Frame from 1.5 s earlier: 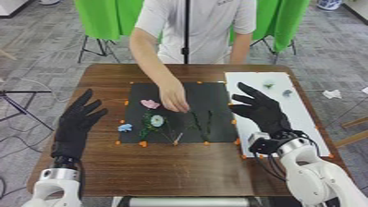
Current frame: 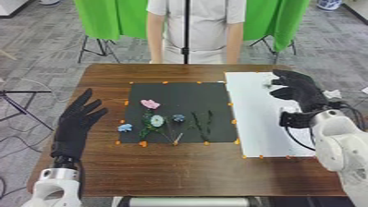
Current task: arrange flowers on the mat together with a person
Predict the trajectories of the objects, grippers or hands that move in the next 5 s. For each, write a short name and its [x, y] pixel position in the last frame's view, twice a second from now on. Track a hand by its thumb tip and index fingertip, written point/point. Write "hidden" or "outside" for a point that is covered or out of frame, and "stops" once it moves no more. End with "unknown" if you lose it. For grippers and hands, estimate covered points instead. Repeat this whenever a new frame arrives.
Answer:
left robot hand: [107, 110]/[100, 102] [108, 110]/[102, 101] [110, 108]/[104, 98] [111, 105]/[105, 96] [112, 103]/[105, 94] [112, 101]/[105, 92] [110, 101]/[104, 92] [108, 103]/[102, 94] stops
right robot hand: [270, 93]/[271, 82] [292, 91]/[286, 80] [291, 91]/[293, 84] [287, 93]/[290, 87] [283, 95]/[286, 90] [286, 99]/[286, 94] [282, 99]/[282, 95] [259, 89]/[259, 85] [224, 79]/[222, 75] [197, 97]/[194, 92] [199, 105]/[196, 101]

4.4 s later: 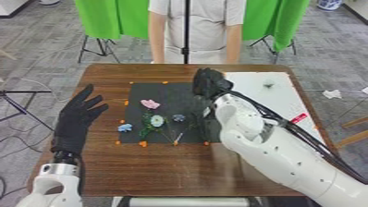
pale flower with green base: [269, 85] [269, 85] [269, 85] [269, 85] [269, 85] hidden hidden [266, 82] [245, 96] [220, 120] [220, 121]
right robot hand: [196, 95]/[194, 90] [198, 104]/[195, 100] [201, 109]/[198, 105] [201, 109]/[196, 102] [194, 91]/[193, 84] [219, 87]/[220, 78] [232, 94]/[234, 83] [230, 107]/[232, 96] [228, 108]/[231, 96] [228, 109]/[231, 98] [229, 113]/[230, 105]
human hand on the left: outside outside outside outside outside outside [198, 57]/[196, 65] [261, 73]/[263, 83] [241, 91]/[241, 98] [208, 96]/[208, 103] outside

